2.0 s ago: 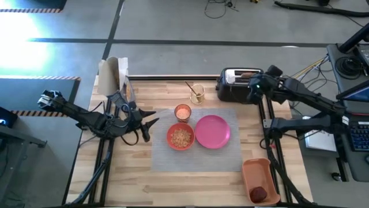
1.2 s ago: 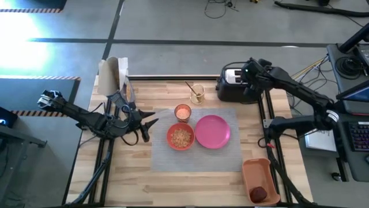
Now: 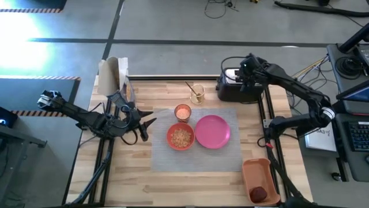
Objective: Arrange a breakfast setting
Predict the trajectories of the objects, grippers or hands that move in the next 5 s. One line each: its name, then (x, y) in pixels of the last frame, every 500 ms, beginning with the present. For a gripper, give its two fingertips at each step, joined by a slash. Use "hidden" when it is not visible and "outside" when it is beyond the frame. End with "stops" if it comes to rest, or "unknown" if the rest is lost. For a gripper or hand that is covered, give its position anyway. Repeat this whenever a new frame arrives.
robot's left gripper: (154, 112)/(156, 117) (154, 113)/(157, 118) (154, 113)/(156, 118) (153, 113)/(156, 118) (153, 112)/(155, 117) (146, 108)/(150, 112) (143, 106)/(147, 110) (144, 107)/(148, 111) (144, 106)/(147, 110) stops

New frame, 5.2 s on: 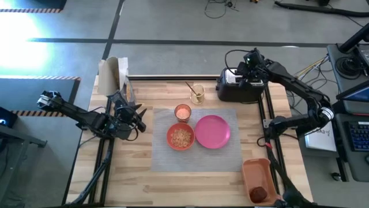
slice of toast: hidden (243, 74) (244, 70) (235, 89) (226, 107) (219, 123) (214, 131) stops
robot's right gripper: (244, 71)/(244, 70) (247, 68)/(247, 68) (251, 67)/(251, 66) (245, 74)/(245, 74) (231, 101)/(231, 101) (221, 116)/(221, 116) (215, 124)/(215, 124) (215, 125)/(216, 122) (223, 123)/(225, 120) (237, 156)/(241, 153) (251, 185)/(256, 178)

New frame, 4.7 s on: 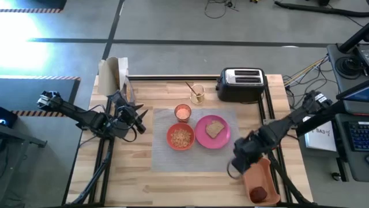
dark red apple: (258, 194) hidden hidden hidden hidden hidden hidden (250, 194) stops
robot's right gripper: (244, 170)/(249, 166) (254, 191)/(259, 182) (263, 200)/(263, 189) (262, 203)/(261, 191) (260, 201)/(258, 190) (259, 200)/(257, 190) (259, 201)/(258, 196) (257, 194)/(257, 192) (255, 195)/(255, 187) (252, 203)/(252, 191) (250, 203)/(250, 191)

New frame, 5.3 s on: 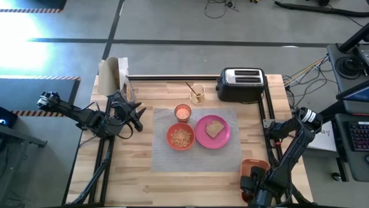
dark red apple: (250, 194) (250, 194) (249, 195) (249, 195) (245, 188) (238, 177) (225, 149) (212, 122) (210, 117) (207, 115) (204, 111)
robot's right gripper: (250, 202)/(251, 190) (253, 203)/(253, 191) (252, 201)/(252, 192) (254, 204)/(254, 196) (259, 201)/(259, 193) (244, 183)/(243, 175) (221, 149)/(225, 143) (209, 127)/(214, 124) (208, 118)/(214, 115) (206, 136)/(210, 131) (204, 116)/(209, 112)

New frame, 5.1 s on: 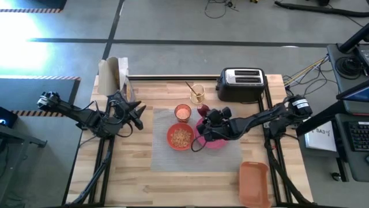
dark red apple: (204, 110) (200, 111) (196, 112) (197, 110) (198, 109) (196, 111) stops
robot's left gripper: (142, 102)/(146, 105) (142, 102)/(145, 105) (142, 102)/(145, 105) (142, 102)/(145, 105) (143, 103)/(147, 107) (143, 103)/(147, 107) (143, 103)/(147, 107) (145, 103)/(149, 107) (145, 103)/(149, 107) (147, 104)/(151, 108) (149, 105)/(153, 109)
robot's right gripper: (202, 114)/(208, 111) (195, 112)/(201, 110) (194, 114)/(199, 112) (191, 119)/(198, 116) (198, 112)/(205, 107) (197, 100)/(203, 96) (194, 92)/(198, 86) (191, 86)/(194, 79) (185, 82)/(188, 76) (186, 81)/(188, 77) (188, 79)/(188, 78)

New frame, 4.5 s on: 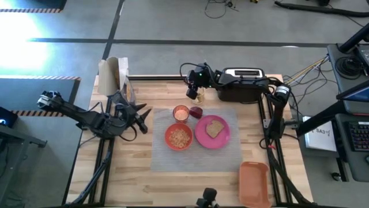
metal spoon: (193, 91) (194, 91) (195, 86) (193, 82) (187, 86) (182, 93) (178, 103) (177, 108) (176, 111) stops
robot's left gripper: (147, 104)/(151, 108) (149, 105)/(153, 109) (153, 106)/(156, 111) (154, 106)/(157, 111) (159, 112)/(162, 118) (162, 113)/(164, 119) (164, 101)/(167, 107) (167, 105)/(170, 112) (178, 102)/(182, 111) (180, 103)/(183, 109) (181, 106)/(181, 107)
robot's right gripper: (186, 81)/(188, 77) (188, 79)/(188, 78) (192, 73)/(192, 73) (191, 68)/(191, 68) (188, 71)/(188, 71) (185, 79)/(185, 79) (183, 91)/(183, 91) (183, 97)/(183, 97) (181, 101)/(181, 101) stops

